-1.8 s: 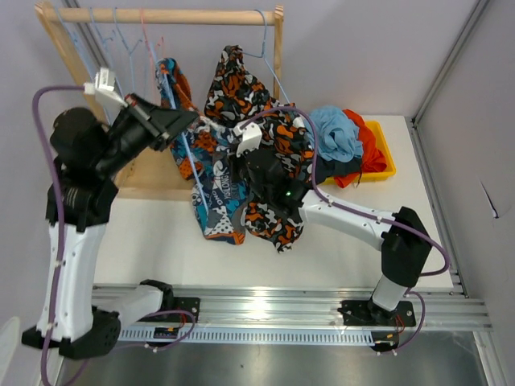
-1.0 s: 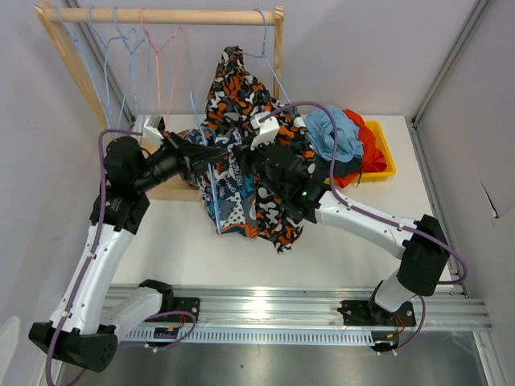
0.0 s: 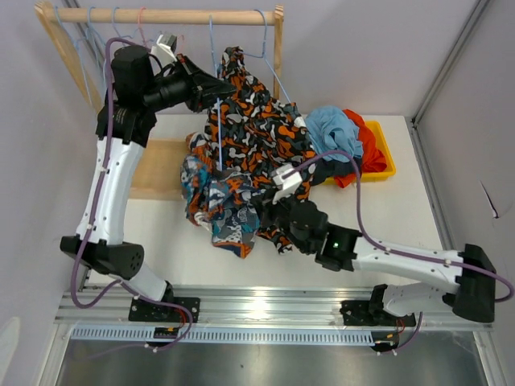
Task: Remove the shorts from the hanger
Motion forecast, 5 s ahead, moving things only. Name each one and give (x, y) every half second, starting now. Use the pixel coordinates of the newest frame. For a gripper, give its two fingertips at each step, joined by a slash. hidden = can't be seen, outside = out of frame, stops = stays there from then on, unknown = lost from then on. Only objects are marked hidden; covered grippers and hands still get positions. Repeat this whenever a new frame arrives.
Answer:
blue and orange patterned shorts: (221, 198) (219, 207) (219, 207) (240, 204) (335, 186) (364, 123) (345, 109) (338, 124) (338, 129) stops
orange camouflage shorts: (259, 146) (259, 146) (260, 146) (262, 147) (264, 152) (267, 156) stops
light blue wire hanger: (216, 96) (206, 85) (201, 79) (203, 75) (199, 74) (198, 73) (203, 74) (202, 75) (204, 76) stops
robot's left gripper: (235, 88)/(235, 88) (223, 75)/(223, 75) (212, 65)/(212, 65) (207, 97)/(218, 78) (181, 101)/(198, 92) (183, 138)/(203, 135) (182, 150)/(203, 150) (203, 114)/(224, 114) (231, 86)/(253, 80) (258, 77)/(280, 68) (282, 81)/(296, 74)
robot's right gripper: (251, 195)/(251, 195) (273, 203)/(273, 203) (271, 213)/(271, 213) (280, 204)/(280, 204) (374, 98)/(374, 98) (409, 4)/(409, 4) (375, 4)/(375, 4) (324, 129)/(335, 132) (358, 111)/(387, 123) (358, 160)/(387, 168) (357, 167)/(386, 175)

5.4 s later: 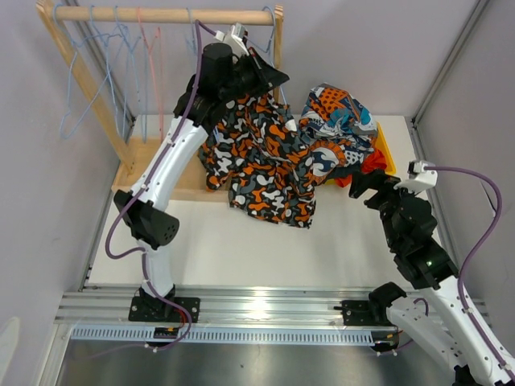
orange camouflage shorts: (257, 148) (257, 146) (253, 145) (250, 145) (238, 151) (229, 162) (232, 179) (299, 166) (393, 128) (375, 122) (355, 131)
light blue wire hanger: (203, 76) (206, 76) (205, 76) (201, 76) (190, 76) (189, 76) (195, 76) (194, 75) (196, 75) (195, 75) (189, 73)
light blue wire hanger: (262, 72) (258, 68) (251, 67) (246, 66) (236, 70) (226, 94) (241, 105) (241, 94) (231, 93) (238, 81) (246, 72)
robot's left gripper: (288, 79)/(288, 79) (282, 74)/(282, 74) (276, 68)/(276, 68) (267, 69)/(267, 69) (252, 65)/(252, 65) (250, 93)/(250, 93) (258, 103)/(258, 103) (252, 69)/(252, 69) (260, 100)/(260, 100) (261, 86)/(261, 86) (276, 63)/(276, 63)
robot's right gripper: (354, 171)/(383, 179) (304, 162)/(333, 158) (254, 165)/(285, 153) (268, 174)/(268, 174) (258, 221)/(258, 221) (251, 200)/(251, 200) (255, 165)/(255, 165) (325, 105)/(325, 105) outside outside (326, 107)/(326, 107)

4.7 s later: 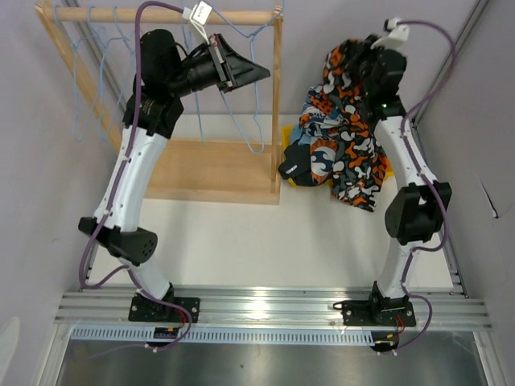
orange camouflage shorts: (354, 125) (355, 134) (355, 135) (355, 135) (354, 135) stops
light blue wire hanger: (193, 74) (187, 73) (191, 70) (184, 69) (181, 68) (179, 69) (176, 70) (173, 69) (172, 68) (167, 68) (161, 68)
light blue wire hanger: (242, 74) (248, 71) (277, 102) (277, 108) (257, 72) (251, 66) (252, 77) (245, 76) (224, 72) (238, 71) (221, 74)
robot's left gripper: (269, 72)/(269, 72) (276, 64)/(276, 64) (310, 96)/(310, 96) (300, 113)/(300, 113) (275, 58)/(275, 58) (269, 67)/(269, 67) (270, 85)/(255, 67) (260, 106)/(245, 87) (229, 116)/(237, 98) (229, 118)/(246, 102) (196, 117)/(220, 106)
robot's right gripper: (352, 43)/(352, 43) (326, 105)/(326, 105) (333, 103)/(333, 103) (334, 105)/(334, 105) (331, 110)/(331, 110) (319, 123)/(319, 123) (313, 111)/(331, 113) (313, 108)/(340, 114) (320, 132)/(349, 136) (332, 158)/(361, 162) (330, 173)/(356, 169)

